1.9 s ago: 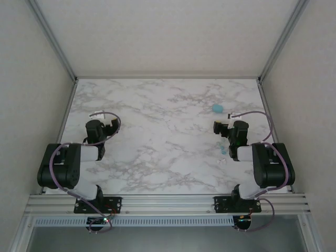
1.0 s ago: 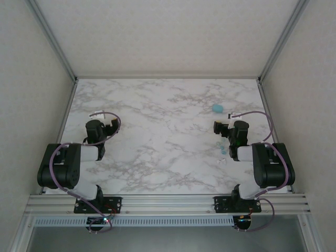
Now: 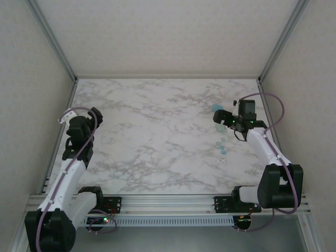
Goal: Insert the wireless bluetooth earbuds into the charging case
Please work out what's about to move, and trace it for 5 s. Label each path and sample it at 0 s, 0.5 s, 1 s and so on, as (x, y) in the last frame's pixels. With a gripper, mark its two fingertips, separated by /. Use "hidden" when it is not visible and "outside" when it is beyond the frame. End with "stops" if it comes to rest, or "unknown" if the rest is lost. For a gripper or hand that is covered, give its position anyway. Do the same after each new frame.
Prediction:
mint green charging case: (220, 128) (220, 128) (220, 128) (220, 128) (220, 128) (213, 123) (201, 115) (189, 114) (176, 118) stops
robot's left gripper: (77, 124)/(91, 110) (108, 129)/(122, 120) (107, 127)/(122, 118) (107, 128)/(122, 119) (107, 128)/(122, 120) (107, 128)/(122, 119) (110, 126)/(123, 118) (139, 109)/(148, 104) (163, 114)/(172, 111) (172, 114)/(179, 113) (173, 115)/(175, 114)
robot's right gripper: (216, 116)/(232, 122) (212, 129)/(224, 132) (212, 122)/(222, 122) (213, 126)/(224, 125) (213, 128)/(223, 127) (213, 128)/(222, 127) (205, 124)/(212, 124) (178, 120)/(182, 114) (173, 123)/(176, 116) stops

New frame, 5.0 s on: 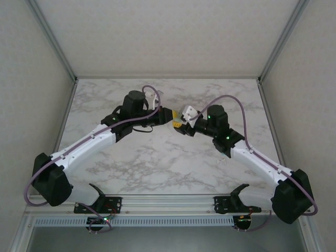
mint green charging case: (176, 117) (177, 114) (177, 112) (177, 109) (175, 108) (173, 108) (170, 113) (170, 117) stops
robot's left gripper: (173, 115)/(175, 114) (174, 110)/(175, 108) (174, 109)/(175, 107) (173, 108)/(174, 107) (173, 108)/(174, 107) (158, 107)/(168, 106) (158, 112)/(166, 123) (168, 115)/(172, 125) (168, 115)/(171, 123) stops
robot's right gripper: (172, 123)/(177, 114) (177, 121)/(182, 110) (176, 117)/(180, 108) (176, 116)/(180, 107) (175, 116)/(178, 107) (175, 114)/(177, 108) (173, 118)/(174, 113) (174, 122)/(174, 116) stops

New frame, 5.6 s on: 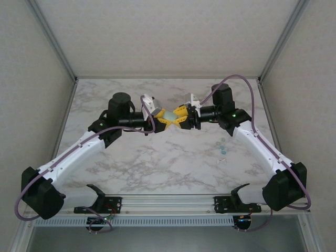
mint green charging case: (170, 116) (169, 115) (168, 114) (167, 112) (166, 110) (166, 110) (165, 110) (163, 110) stops
robot's left gripper: (168, 115)/(171, 121) (169, 114)/(172, 120) (165, 109)/(168, 115) (166, 110)/(169, 116) (165, 109)/(168, 114) (164, 109)/(168, 114) (163, 109)/(166, 115) (161, 109)/(165, 114) (160, 105)/(164, 111) stops
robot's right gripper: (173, 122)/(173, 116) (175, 122)/(176, 111) (175, 116)/(179, 108) (173, 117)/(176, 110) (171, 113)/(176, 107) (171, 103)/(177, 96) (173, 96)/(183, 92) (172, 103)/(179, 99) (164, 104)/(167, 109) (164, 106)/(166, 111) (165, 107)/(166, 110)

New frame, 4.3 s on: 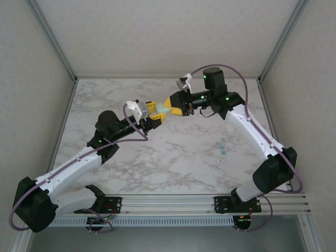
robot's left gripper: (161, 105)/(164, 112) (161, 105)/(165, 111) (160, 104)/(165, 111) (159, 101)/(165, 109) (158, 99)/(164, 108) (157, 100)/(163, 108) (158, 100)/(164, 108) stops

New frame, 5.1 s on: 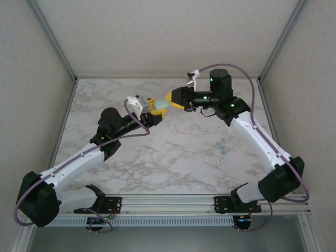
robot's left gripper: (160, 102)/(164, 108) (162, 105)/(166, 111) (164, 107)/(167, 113) (164, 108)/(168, 114) (163, 107)/(166, 113) (161, 108)/(165, 113) (159, 108)/(163, 114) stops
robot's right gripper: (166, 99)/(169, 103) (172, 114)/(177, 106) (169, 114)/(175, 106) (168, 105)/(175, 98) (167, 102)/(174, 96) (214, 107)/(221, 109) (221, 140)/(227, 143) (212, 136)/(218, 137) (213, 142)/(219, 141) stops

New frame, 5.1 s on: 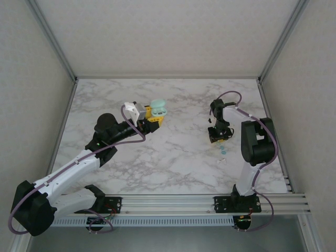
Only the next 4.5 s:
mint green earbud: (218, 143) (218, 143) (218, 143) (218, 143) (218, 143) (218, 143) (218, 144) (219, 144) (209, 133) (195, 116)
robot's right gripper: (213, 143)/(218, 142) (214, 143)/(218, 143) (213, 140)/(218, 140) (213, 143)/(218, 142) (214, 144)/(219, 143) (214, 144)/(219, 143) (215, 144)/(220, 143) (217, 143)/(220, 143) (216, 142)/(218, 142) (193, 116)/(194, 118)

